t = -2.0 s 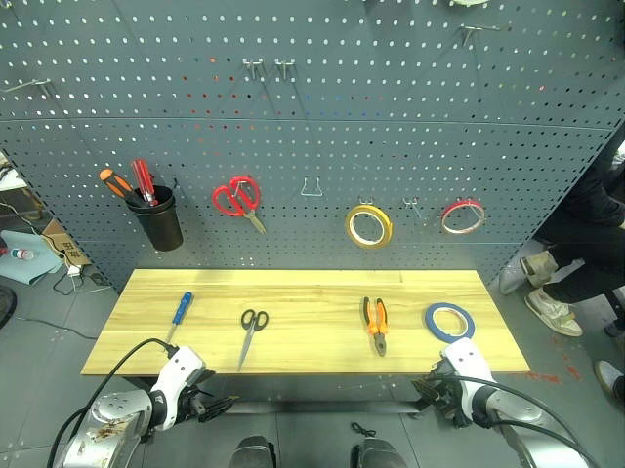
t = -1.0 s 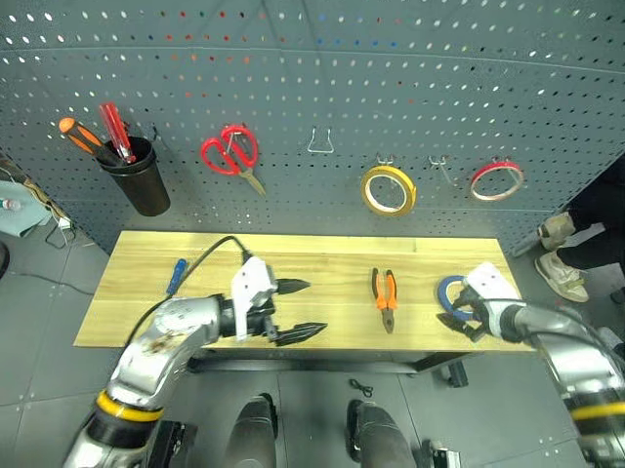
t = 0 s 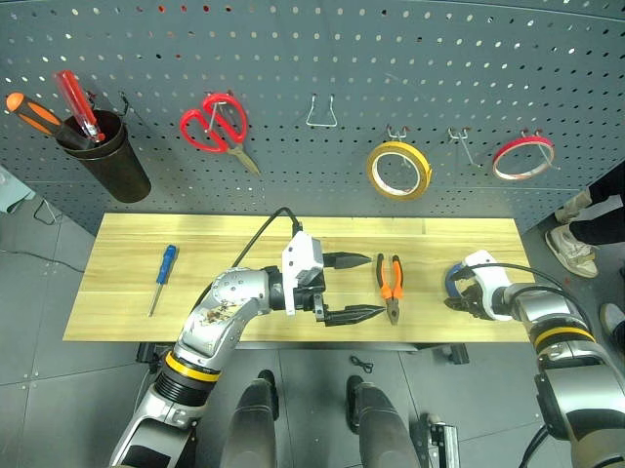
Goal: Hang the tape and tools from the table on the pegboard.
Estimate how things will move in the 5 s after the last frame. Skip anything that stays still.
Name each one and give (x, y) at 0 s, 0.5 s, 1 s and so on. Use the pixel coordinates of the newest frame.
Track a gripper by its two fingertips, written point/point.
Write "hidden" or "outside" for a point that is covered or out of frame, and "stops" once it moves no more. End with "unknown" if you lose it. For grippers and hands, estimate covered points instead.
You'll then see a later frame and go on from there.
blue tape roll: (470, 284) (467, 281) (478, 187) (470, 177) (451, 163) (470, 169) (467, 166) (465, 165) (468, 166) (478, 167) (468, 167)
orange-handled pliers: (391, 288) (394, 288) (388, 285) (389, 286) (384, 285) (396, 288) (396, 288) (400, 286) (355, 136) (347, 48) (349, 57)
blue screwdriver: (164, 276) (168, 274) (165, 276) (165, 276) (161, 279) (175, 267) stops
left gripper: (373, 259)/(386, 308) (366, 253)/(381, 298) (353, 182)/(374, 204) (345, 175)/(364, 192) (311, 239)/(329, 262) (276, 292)/(292, 325) (278, 287)/(297, 319) (282, 282)/(300, 316) (262, 195)/(279, 214) (256, 133)/(273, 136) (251, 144)/(271, 147)
right gripper: (444, 302)/(454, 276) (440, 303)/(450, 291) (441, 214)/(453, 207) (433, 200)/(445, 194) (396, 284)/(428, 273) (374, 284)/(403, 276) (384, 284)/(407, 278) (389, 289)/(406, 284) (340, 160)/(369, 151) (326, 59)/(355, 71) (330, 73)/(358, 87)

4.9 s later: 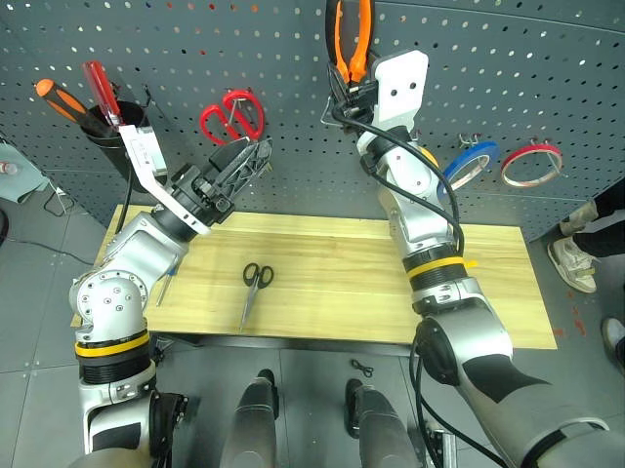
blue tape roll: (469, 167) (466, 167) (463, 167) (457, 164) (453, 164) (466, 153) (473, 145) (471, 143) hidden hidden hidden
orange-handled pliers: (350, 54) (345, 70) (340, 87) (333, 94) (331, 95) (335, 75) (334, 63) (332, 60) (340, 67) (336, 75) (337, 76)
black-handled scissors: (255, 289) (254, 289) (252, 289) (250, 290) (249, 290) (250, 282) (249, 278) (254, 252) (240, 145) (225, 120) (230, 144)
blue screwdriver: (172, 269) (171, 270) (169, 271) (168, 271) (168, 271) (165, 262) (163, 259) (161, 259) hidden hidden hidden
left gripper: (252, 137)/(271, 140) (249, 168)/(271, 174) (246, 198)/(271, 208) (240, 242)/(272, 253) (223, 283)/(259, 291) (223, 290)/(260, 297) (229, 291)/(247, 296) (241, 264)/(250, 263) (229, 172)/(239, 175) (216, 154)/(226, 157) (223, 175)/(232, 176)
right gripper: (329, 65)/(356, 83) (331, 104)/(365, 104) (333, 142)/(374, 126) (343, 224)/(376, 194) (333, 282)/(352, 242) (324, 295)/(340, 254) (322, 296)/(339, 256) (330, 257)/(354, 215) (330, 130)/(367, 79) (326, 97)/(365, 46) (328, 99)/(367, 49)

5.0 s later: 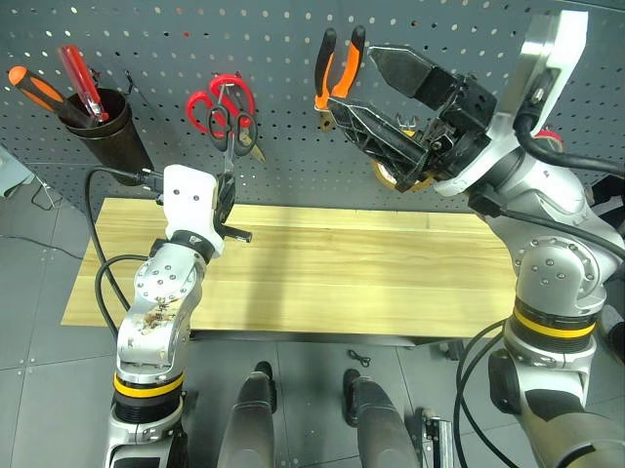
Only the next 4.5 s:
blue tape roll: hidden (463, 154) (483, 149) (491, 135) (498, 130) (502, 130) (504, 136) (490, 177) (479, 185) (472, 188)
orange-handled pliers: (337, 76) (333, 82) (349, 62) (346, 44) (348, 35) (350, 34) (358, 36) (369, 82) (364, 97) (363, 107)
black-handled scissors: (230, 144) (231, 126) (240, 109) (227, 90) (222, 83) (224, 81) (235, 83) (270, 122) (270, 133) (268, 139)
blue screwdriver: hidden hidden (167, 249) (158, 235) (155, 228) (173, 234) (194, 219) hidden (125, 33) hidden
left gripper: (223, 175)/(232, 176) (176, 220)/(229, 221) (151, 243)/(199, 247) (143, 227)/(189, 230) (144, 227)/(178, 229) (166, 234)/(187, 236) (190, 216)/(201, 218) (78, 0)/(93, 0) (120, 23)/(134, 22) (94, 37)/(159, 32)
right gripper: (328, 99)/(367, 49) (305, 217)/(334, 169) (267, 227)/(291, 178) (277, 224)/(303, 182) (284, 221)/(312, 181) (290, 212)/(318, 172) (300, 180)/(325, 137) (287, 7)/(335, 0) (281, 10)/(330, 0) (282, 51)/(328, 7)

